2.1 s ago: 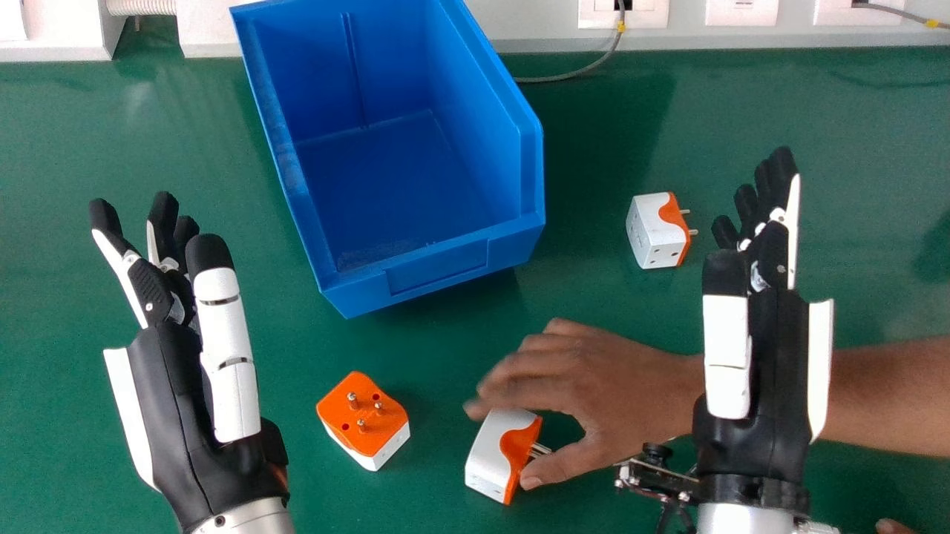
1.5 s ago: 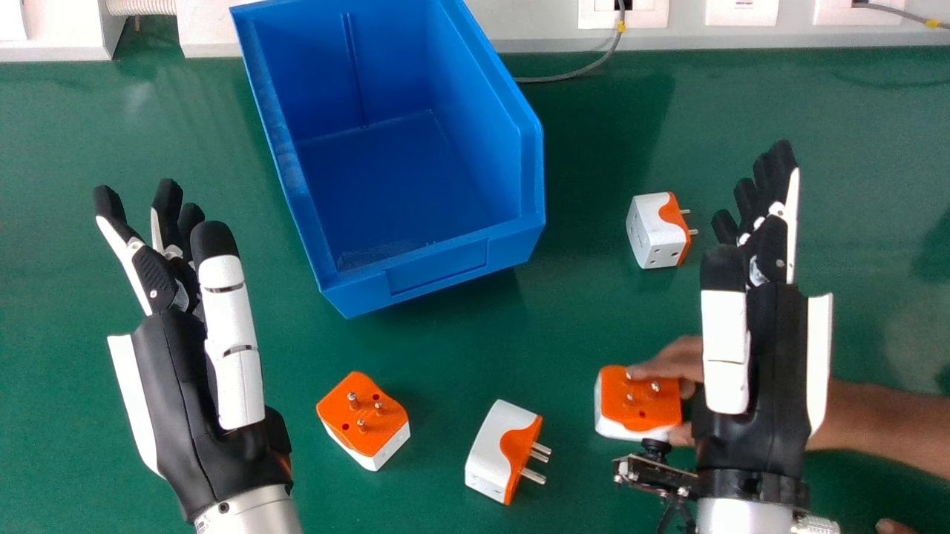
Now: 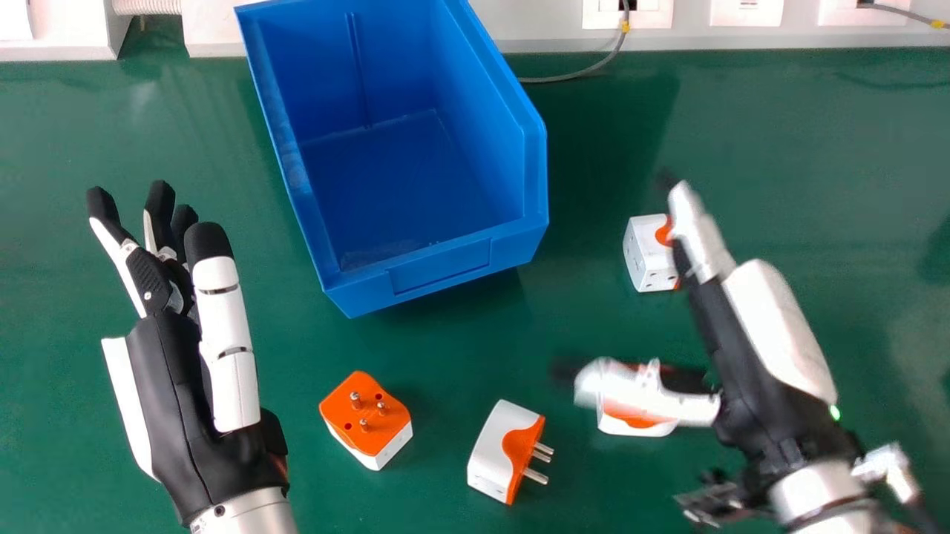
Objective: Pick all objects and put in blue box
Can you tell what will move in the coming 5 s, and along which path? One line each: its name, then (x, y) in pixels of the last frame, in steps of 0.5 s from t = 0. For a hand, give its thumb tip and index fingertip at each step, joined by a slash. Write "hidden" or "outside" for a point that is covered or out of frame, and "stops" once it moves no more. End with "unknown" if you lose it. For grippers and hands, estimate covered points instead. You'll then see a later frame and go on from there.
white and orange plug adapter: (638, 399) (640, 398) (632, 395) (613, 392) (612, 391) (615, 332) (625, 185) (426, 96) (369, 120) (405, 149) (397, 110)
white and orange plug adapter: (506, 452) (506, 451) (501, 450) (488, 444) (486, 445) (490, 447) (500, 449) stops
white and orange plug adapter: (655, 252) (656, 249) (648, 249) (628, 251) (626, 246) (632, 245) (650, 248) (647, 248) hidden (649, 242) hidden
blue plastic bin: (395, 148) (395, 148) (386, 149) (373, 153) (365, 153) (367, 151) (383, 145) stops
left robot hand: (206, 228)/(98, 193) (205, 228)/(95, 194) (205, 228)/(94, 195) (206, 227)/(95, 193) (209, 215)/(97, 180) (212, 206)/(99, 171) (214, 203)/(102, 168) (211, 203)/(98, 171) (217, 209)/(106, 176) stops
right robot hand: (558, 371)/(665, 177) (601, 509)/(613, 303) (599, 494)/(601, 308) (598, 457)/(573, 328) (592, 442)/(579, 340) (585, 378)/(588, 284) (579, 242)/(598, 128) (390, 168)/(386, 33) (346, 157)/(302, 38) (380, 153)/(327, 32) (386, 170)/(335, 8)

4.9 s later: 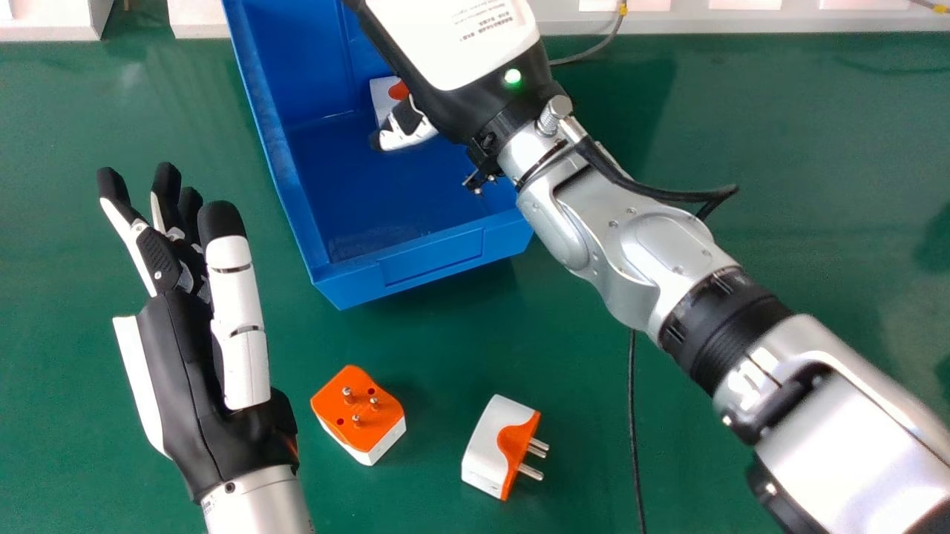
white and orange plug adapter: (500, 446) (503, 448) (499, 452) hidden (500, 445) (503, 456) (514, 472) (529, 487) (545, 501) (540, 502) (536, 503)
right robot hand: (374, 142)/(319, 0) (433, 282)/(398, 40) (502, 533)/(441, 384) (457, 533)/(404, 408) (450, 502)/(416, 410) (441, 494)/(422, 416) (442, 458)/(427, 375) (448, 393)/(434, 300) (454, 328)/(441, 225) (495, 414)/(459, 301) (536, 500)/(477, 378)

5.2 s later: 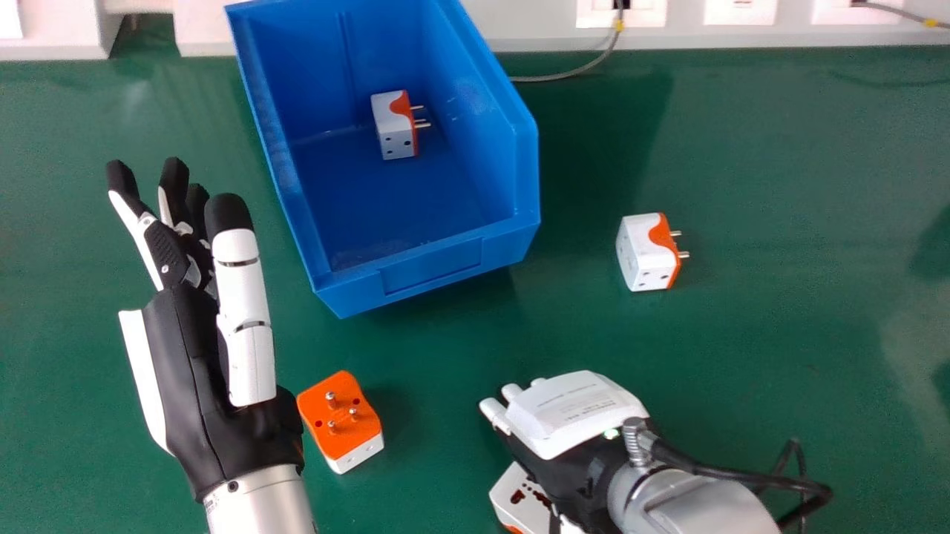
white and orange plug adapter: (395, 125) (393, 133) (399, 126) (400, 125) (399, 125) (397, 113) hidden hidden hidden (408, 91) (406, 91)
white and orange plug adapter: (534, 503) (517, 444) (514, 448) (502, 334) (488, 185) (426, 182) (380, 160) (345, 125) (332, 112) stops
blue plastic bin: (386, 148) (383, 153) (390, 149) (391, 148) (389, 148) (388, 137) (388, 126) (390, 117) stops
left robot hand: (226, 199)/(116, 166) (226, 199)/(118, 165) (224, 200)/(116, 166) (221, 200)/(114, 167) (217, 200)/(111, 169) (222, 196)/(115, 163) (224, 190)/(114, 155) (223, 184)/(111, 147) (225, 191)/(114, 155) (224, 200)/(115, 166) (221, 199)/(113, 164)
right robot hand: (552, 533)/(484, 408) (524, 514)/(479, 383) (509, 524)/(484, 407) (476, 416)/(468, 285) (438, 276)/(447, 122) (404, 257)/(392, 136) (382, 240)/(359, 100) (368, 224)/(341, 28) (378, 190)/(423, 0) (466, 189)/(582, 13) (587, 257)/(673, 73)

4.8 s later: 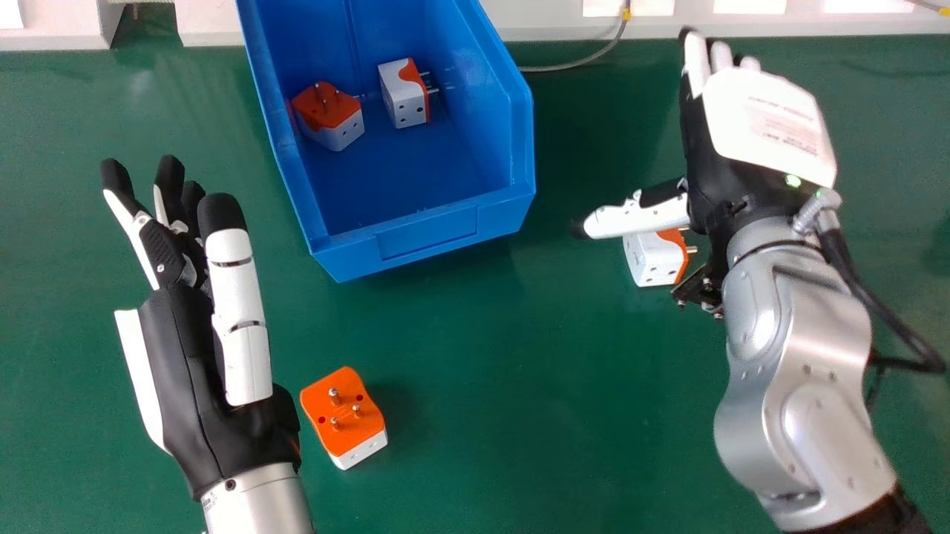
white and orange plug adapter: (655, 249) (659, 248) (646, 253) (633, 258) (620, 263) (517, 189) (413, 115) (364, 131) (398, 137) (407, 132) (419, 166)
right robot hand: (576, 230)/(686, 33) (603, 297)/(653, 133) (595, 294)/(633, 161) (587, 291)/(613, 189) (579, 288)/(592, 217) (477, 235)/(474, 146) (375, 183)/(356, 75) (341, 200)/(301, 101) (372, 199)/(335, 99) (381, 191)/(344, 87) (396, 170)/(358, 17)

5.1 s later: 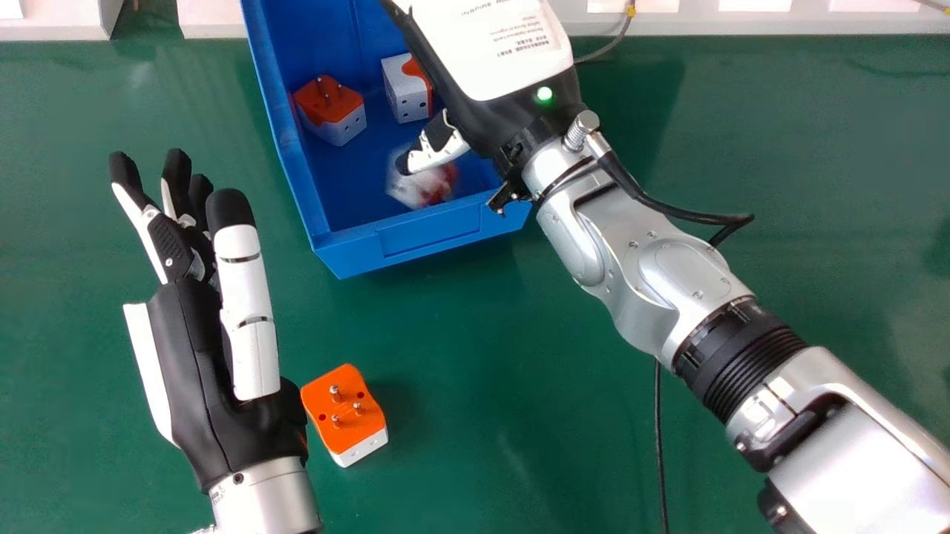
white and orange plug adapter: (331, 110) (325, 108) (323, 114) (322, 116) (321, 114) (322, 114) (320, 115) (306, 119) (318, 114) (318, 114) hidden
white and orange plug adapter: (422, 175) (405, 126) (404, 132) (403, 135) (402, 133) (404, 133) (401, 133) (388, 136) (401, 132) stops
white and orange plug adapter: (344, 415) (347, 414) (346, 416) (345, 417) (344, 417) (344, 417) (342, 424) (346, 444) (319, 425) (281, 285) (346, 92)
left robot hand: (227, 193)/(119, 156) (232, 193)/(120, 156) (87, 182)/(45, 174) (0, 193)/(0, 204) (0, 237)/(0, 252) (0, 230)/(0, 245) (0, 211)/(0, 220) (0, 200)/(0, 208) (0, 199)/(0, 207) (0, 193)/(0, 200) (0, 178)/(0, 183)
right robot hand: (399, 165)/(361, 0) (386, 144)/(401, 0) (330, 388)/(297, 146) (317, 533)/(236, 271) (368, 533)/(239, 365) (419, 518)/(292, 383) (409, 509)/(285, 391) (372, 504)/(302, 424) (336, 490)/(268, 399) (280, 374)/(225, 240) (319, 177)/(310, 45)

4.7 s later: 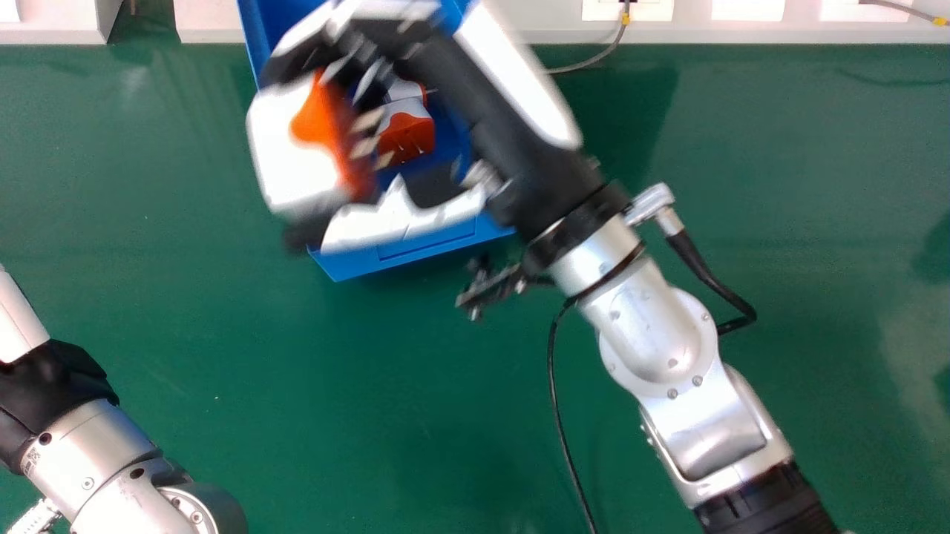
white and orange plug adapter: (313, 144) (368, 57) (387, 61) (399, 74) (397, 103) (378, 163) (361, 202) (352, 206) stops
left robot hand: (0, 187)/(0, 193) (0, 172)/(0, 177) (0, 169)/(0, 171) (0, 171)/(0, 171) (2, 171)/(0, 169) (5, 172)/(0, 165) (21, 176)/(0, 164) (43, 179)/(0, 164) (46, 176)/(0, 160) (48, 178)/(0, 160) (46, 188)/(0, 168)
right robot hand: (291, 240)/(270, 79) (338, 134)/(337, 22) (362, 131)/(349, 27) (374, 139)/(353, 28) (412, 135)/(437, 13) (465, 149)/(561, 5) (576, 199)/(685, 50) (697, 256)/(760, 120) (701, 248)/(762, 114) stops

